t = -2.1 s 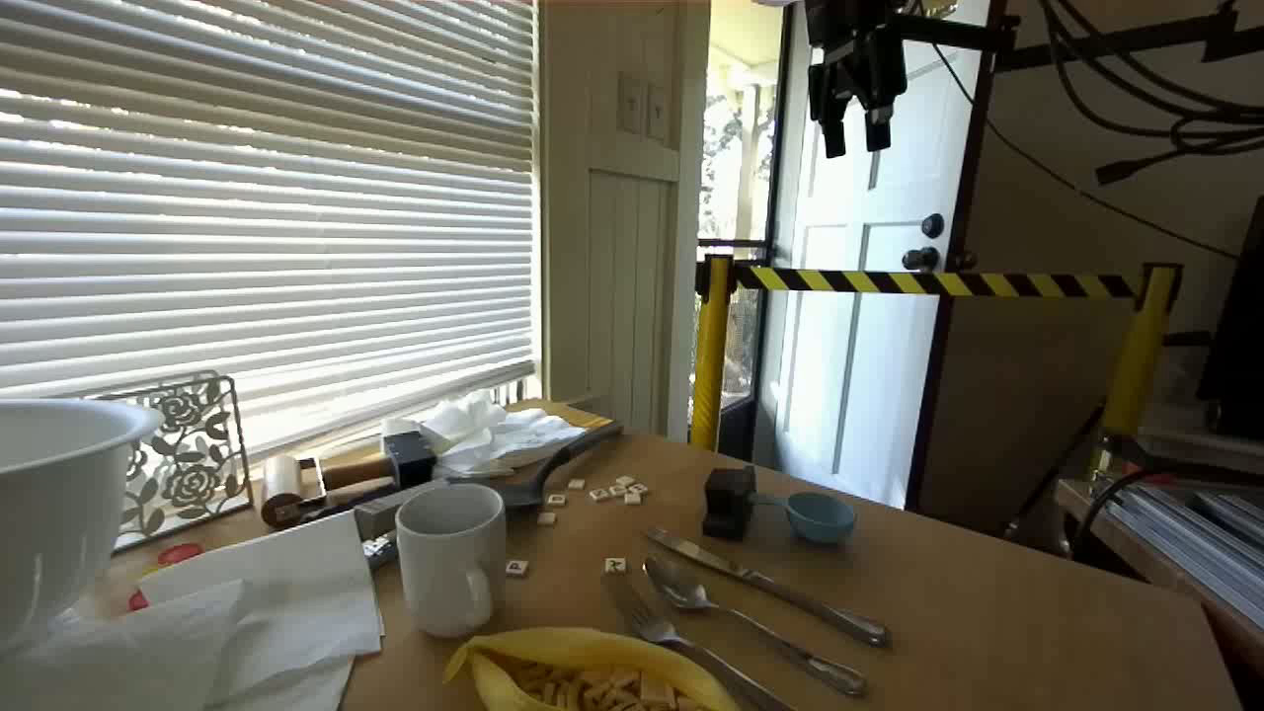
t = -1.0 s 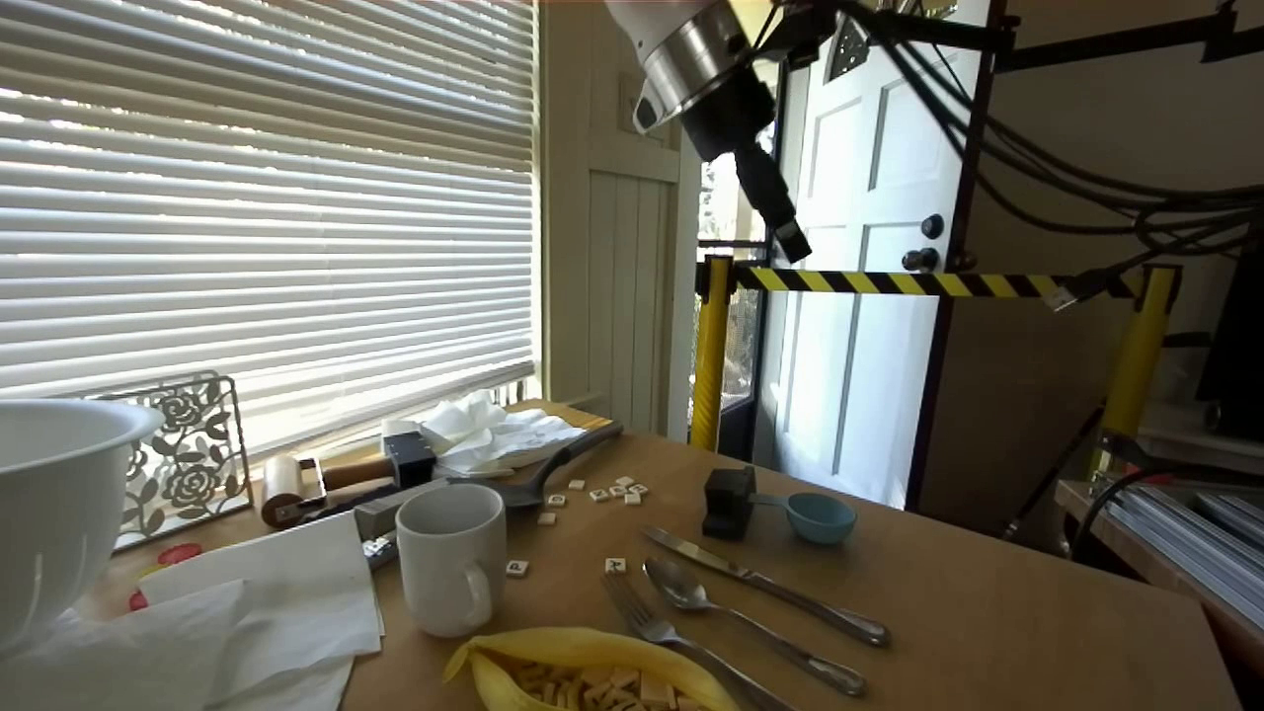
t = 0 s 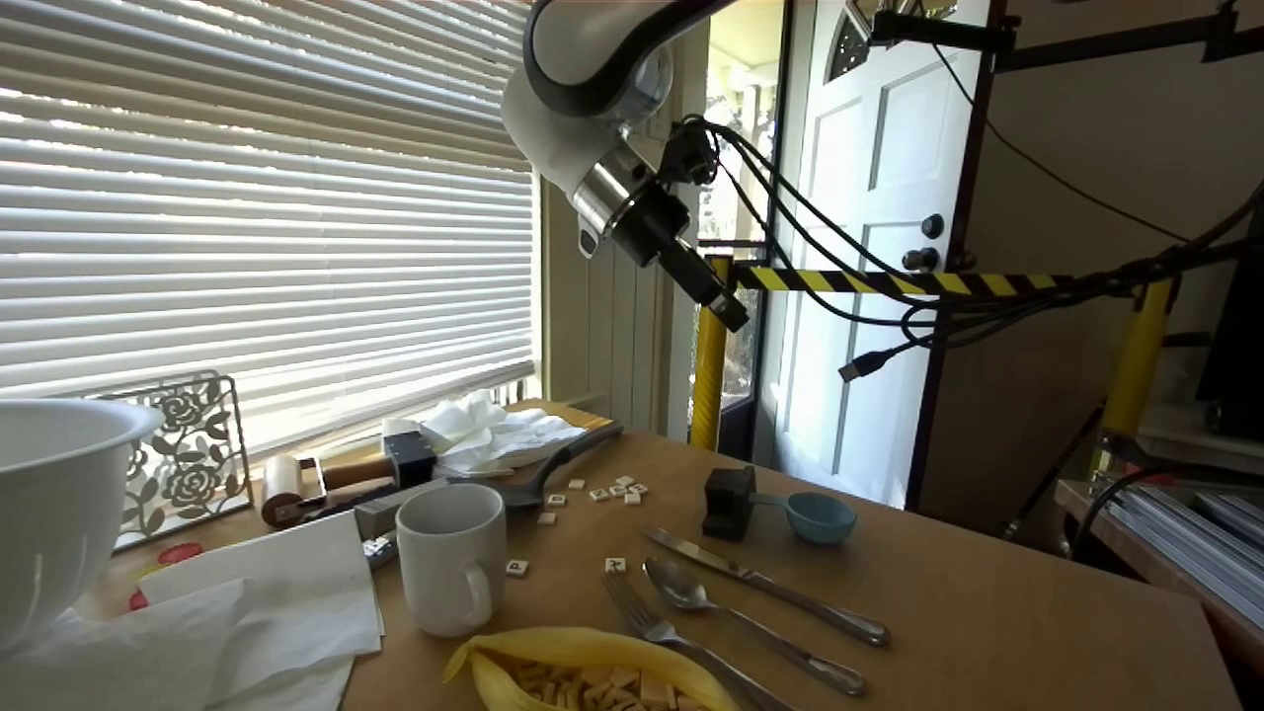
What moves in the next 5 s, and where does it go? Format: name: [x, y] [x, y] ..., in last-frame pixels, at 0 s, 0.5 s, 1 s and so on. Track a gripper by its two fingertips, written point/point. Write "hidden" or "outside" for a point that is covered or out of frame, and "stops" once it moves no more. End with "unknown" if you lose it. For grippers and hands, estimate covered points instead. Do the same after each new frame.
gripper: [742, 317]/[743, 327] [745, 381]/[745, 401] [729, 435]/[728, 463] [712, 450]/[709, 480] [712, 460]/[708, 492] [732, 468]/[728, 502] [738, 473]/[735, 509] [743, 476]/[742, 514] [748, 476]/[747, 514] [754, 480]/[754, 520] [760, 478]/[766, 522]

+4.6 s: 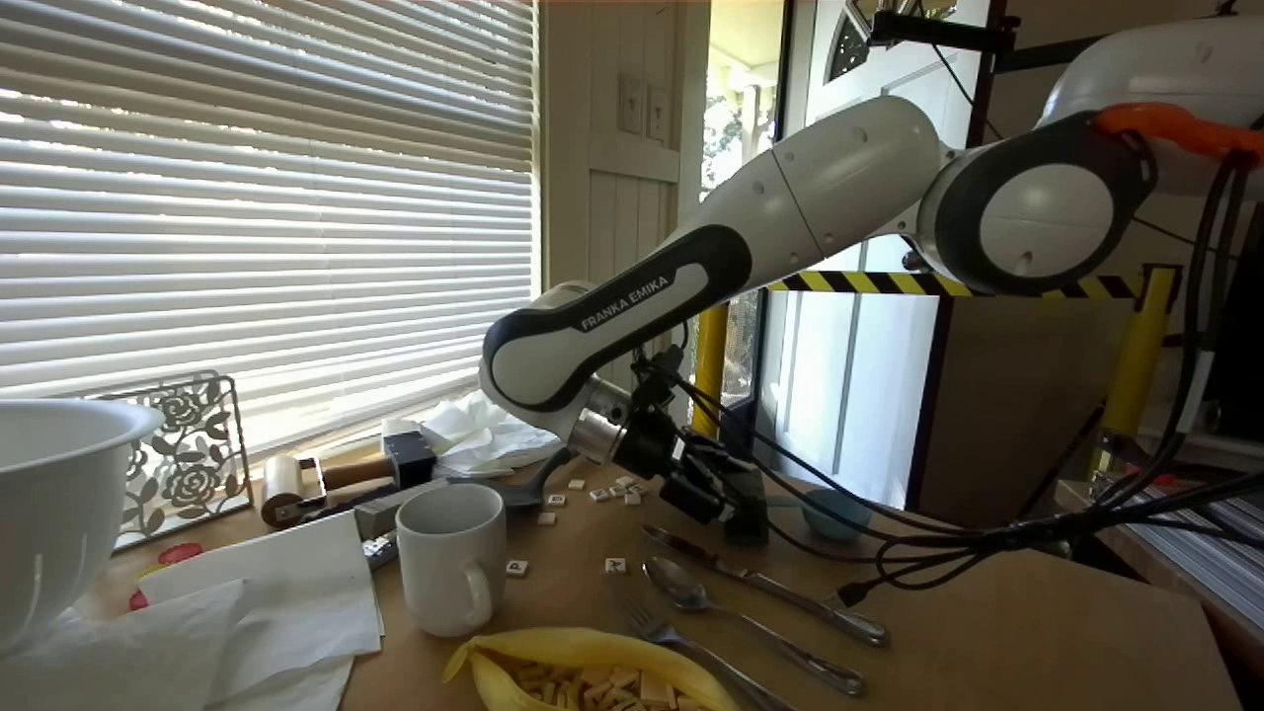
blue measuring scoop with black handle block: [790, 510] [797, 510] [808, 509] [819, 508] [804, 503] [780, 496] [669, 455] [567, 412] [515, 396] [502, 408] [498, 431]
gripper: [754, 480]/[756, 521] [759, 477]/[767, 522] [759, 472]/[770, 516] [773, 477]/[784, 505] [777, 473]/[790, 498] [739, 467]/[750, 492] [642, 408]/[641, 433] [563, 357]/[547, 372] [526, 353]/[502, 359] [521, 364]/[488, 372] [523, 396]/[482, 403]

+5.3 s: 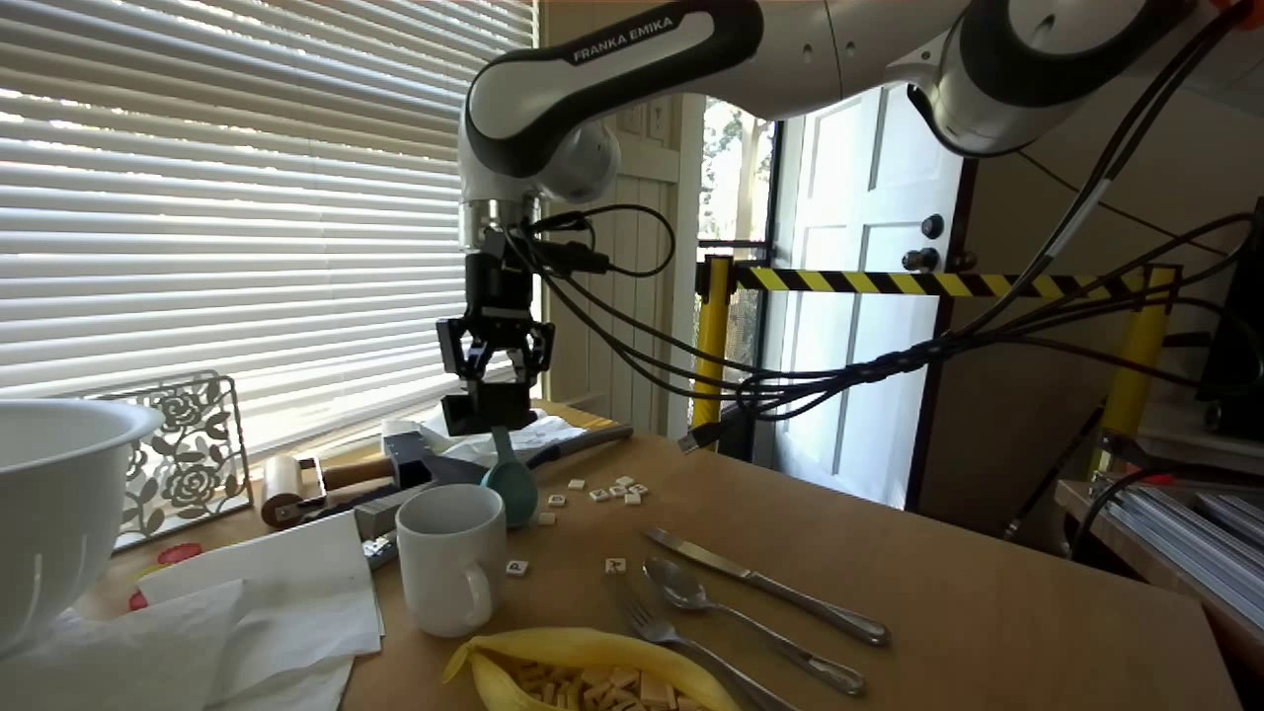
blue measuring scoop with black handle block: [496, 444] [529, 456] [555, 454] [585, 470] [614, 486] [625, 495] [636, 504] [729, 477] [835, 443] [866, 433] [872, 438]
metal spoon: [747, 624] [747, 624] [747, 624] [753, 627] [760, 630] [779, 634] [797, 637] stops
gripper: [524, 411]/[482, 416] [558, 418]/[517, 425] [581, 414]/[542, 417] [613, 416]/[577, 419] [634, 438]/[601, 445] [659, 450]/[635, 460] [659, 448]/[639, 462] [717, 399]/[702, 408] [843, 379]/[846, 394] [873, 369]/[880, 386] [874, 356]/[899, 378]

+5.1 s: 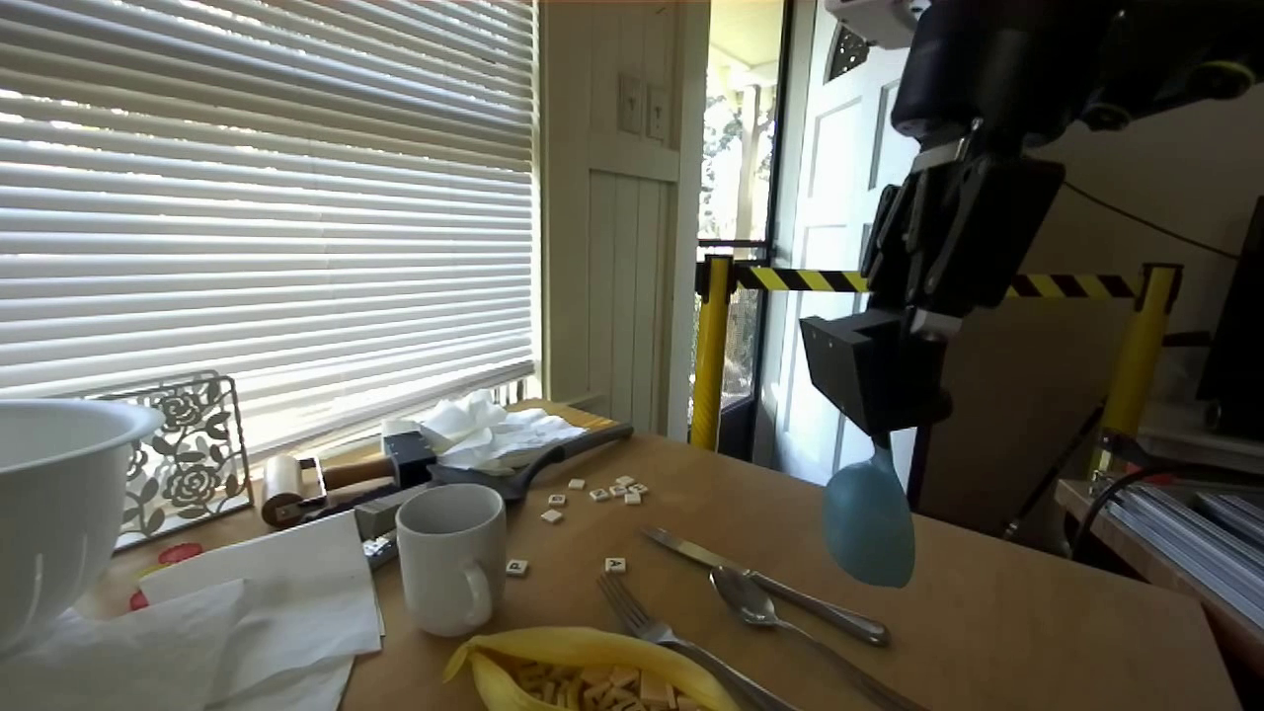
blue measuring scoop with black handle block: [873, 438] [748, 458] [630, 513] [608, 559] [586, 604] [593, 620] [626, 622] [631, 631] [629, 622] [612, 527] [583, 384]
yellow banana-shaped pouch of letter tiles: [596, 675] [596, 675] [596, 675] [595, 675] [593, 674] [608, 668] [649, 663] [666, 660] stops
small cluster of cream letter tiles: [616, 693] [616, 693] [616, 693] [618, 692] [619, 692] [644, 688] [691, 683] [702, 681] [706, 664] [695, 590] [674, 485]
gripper: [870, 355]/[900, 378] [748, 364]/[773, 398] [636, 420]/[649, 464] [588, 481]/[593, 533] [579, 513]/[581, 568] [599, 518]/[601, 575] [628, 518]/[629, 578] [624, 525]/[623, 593] [617, 517]/[611, 591] [613, 476]/[602, 551] [575, 321]/[539, 358]

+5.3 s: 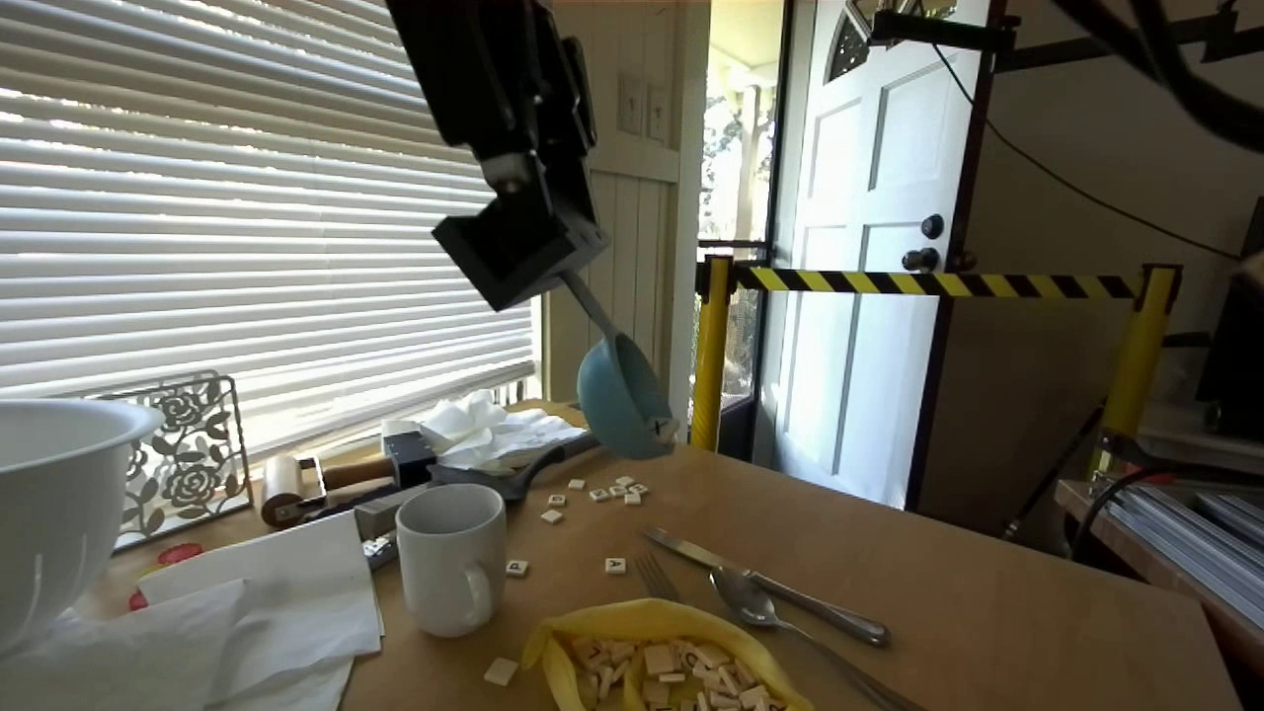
blue measuring scoop with black handle block: [567, 308] [598, 313] [591, 324] [524, 303] [478, 295] [467, 318] [455, 341] [418, 340] [396, 336] [393, 351] [375, 361]
small cluster of cream letter tiles: [664, 429] [692, 420] [686, 429] [613, 414] [557, 404] [540, 420] [522, 436] [476, 437] [442, 431] [435, 439] [414, 450]
gripper: [579, 227]/[538, 239] [592, 231]/[554, 244] [606, 242]/[568, 265] [537, 240]/[485, 261] [499, 212]/[438, 223] [507, 245]/[452, 264] [483, 275]/[426, 295] [446, 276]/[383, 292] [425, 272]/[360, 286] [425, 291]/[362, 307] [414, 302]/[350, 319]

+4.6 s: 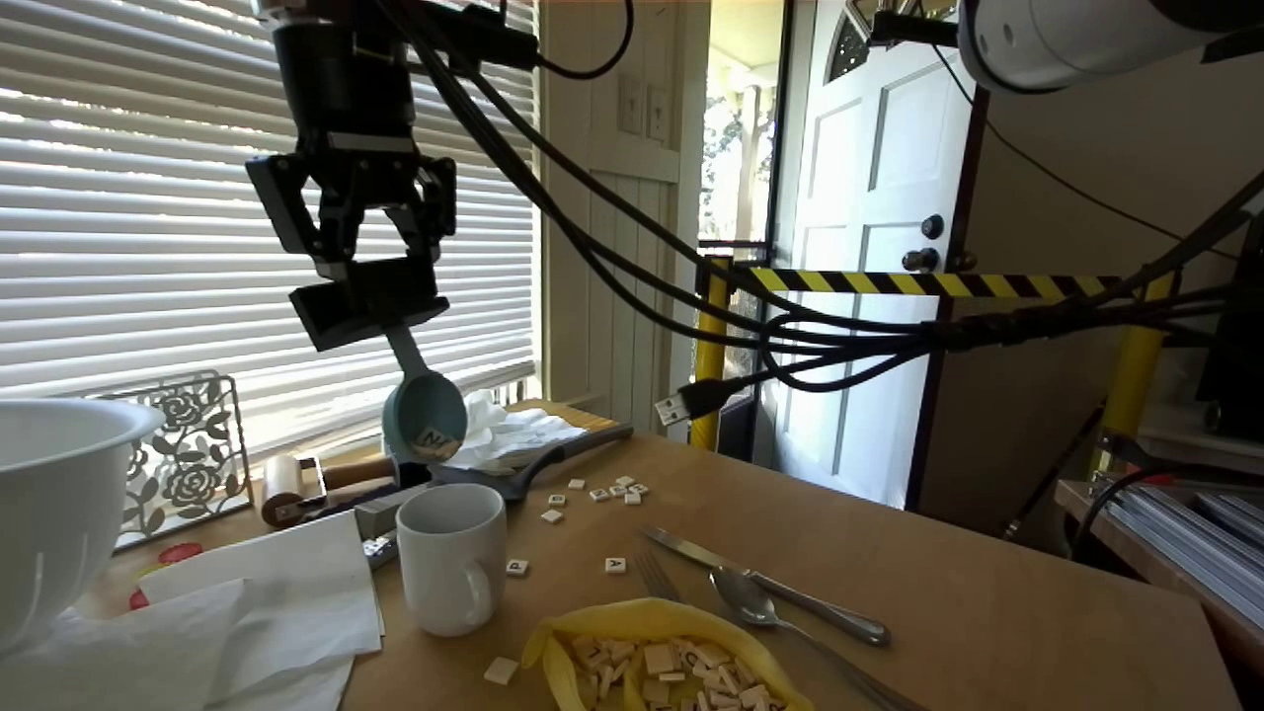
blue measuring scoop with black handle block: [393, 355] [371, 363] [339, 349] [350, 339] [373, 330] [387, 320] [398, 328] [418, 337] [554, 353] [624, 368] [671, 382]
small cluster of cream letter tiles: [435, 442] [409, 452] [373, 439] [382, 429] [408, 421] [428, 413] [443, 422] [467, 430] [608, 427] [678, 432] [723, 439]
gripper: [425, 295]/[362, 311] [408, 303]/[343, 319] [375, 290]/[305, 301] [384, 284]/[317, 295] [408, 270]/[344, 282] [416, 258]/[354, 270] [416, 265]/[353, 276] [444, 275]/[385, 289] [562, 289]/[520, 309] [682, 339]/[653, 363] [690, 338]/[662, 363]

